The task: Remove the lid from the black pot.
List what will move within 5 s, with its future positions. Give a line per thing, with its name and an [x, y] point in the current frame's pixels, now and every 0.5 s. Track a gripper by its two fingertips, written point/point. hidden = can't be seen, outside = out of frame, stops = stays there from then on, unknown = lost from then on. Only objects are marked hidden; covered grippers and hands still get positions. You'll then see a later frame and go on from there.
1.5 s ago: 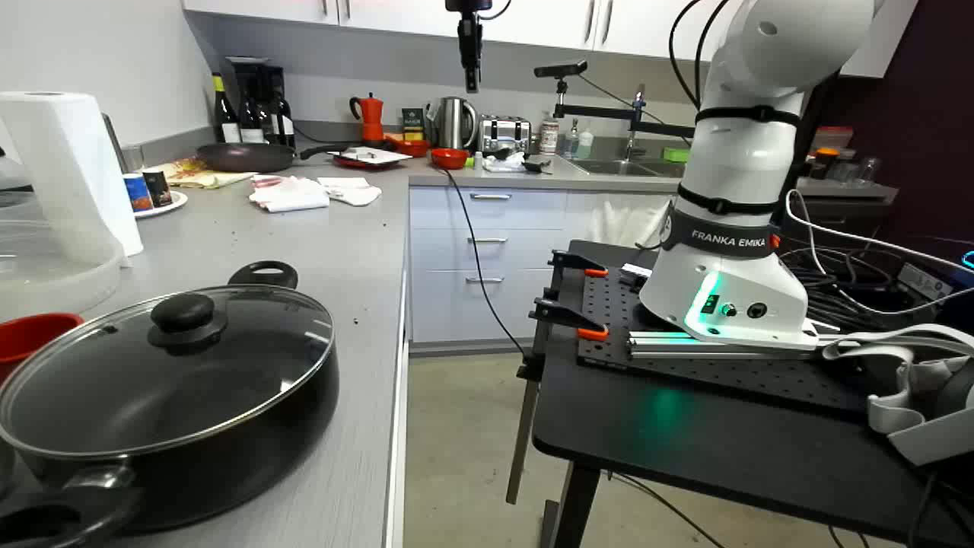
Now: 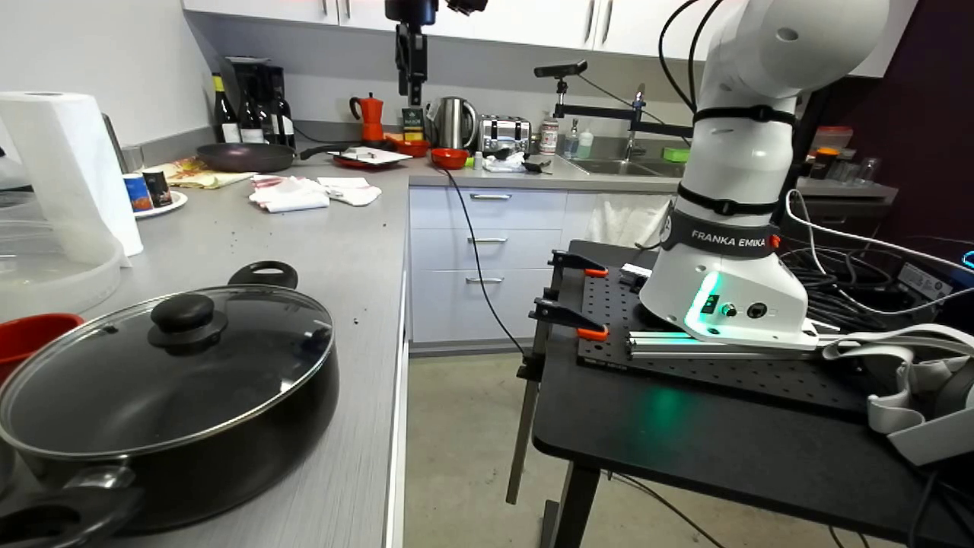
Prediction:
gripper: [403, 95]/[413, 108] [342, 108]/[363, 120] [285, 145]/[318, 156] [255, 179]/[298, 186] [219, 203]/[272, 208] [196, 245]/[260, 247] [177, 271]/[252, 271] [161, 300]/[245, 297] [160, 322]/[244, 318] [163, 321]/[211, 320] [162, 320]/[210, 319]

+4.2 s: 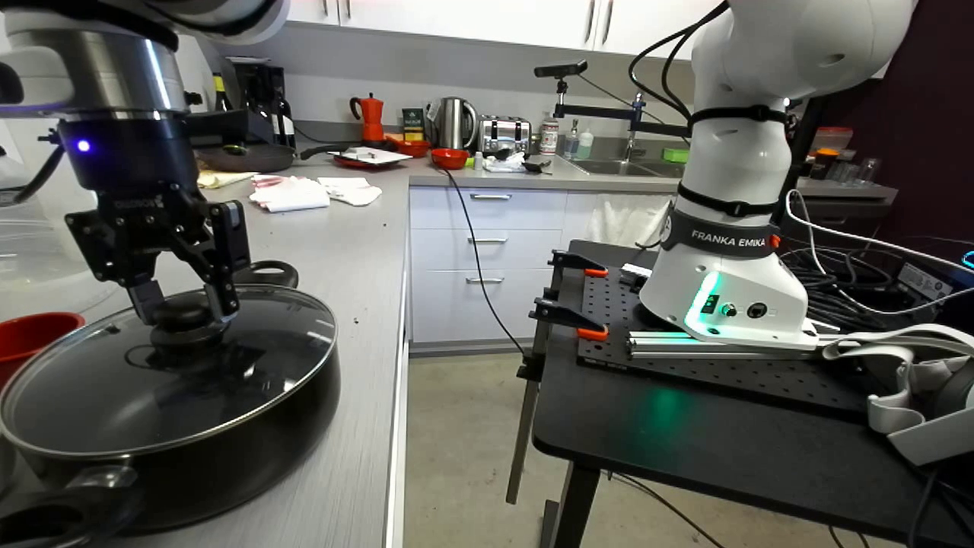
glass lid with black knob: [169, 367] [161, 357] [153, 347] [145, 327] [140, 264] [172, 195] [222, 172] [246, 194] [257, 233] [264, 258] [267, 266]
gripper: [160, 322]/[227, 320] [162, 321]/[210, 319] [158, 317]/[207, 316] [130, 286]/[183, 287] [124, 234]/[169, 239] [170, 162]/[197, 168] [226, 142]/[241, 145] [257, 174]/[265, 176] [262, 214]/[269, 218] [264, 240]/[270, 245] [266, 246]/[273, 253]

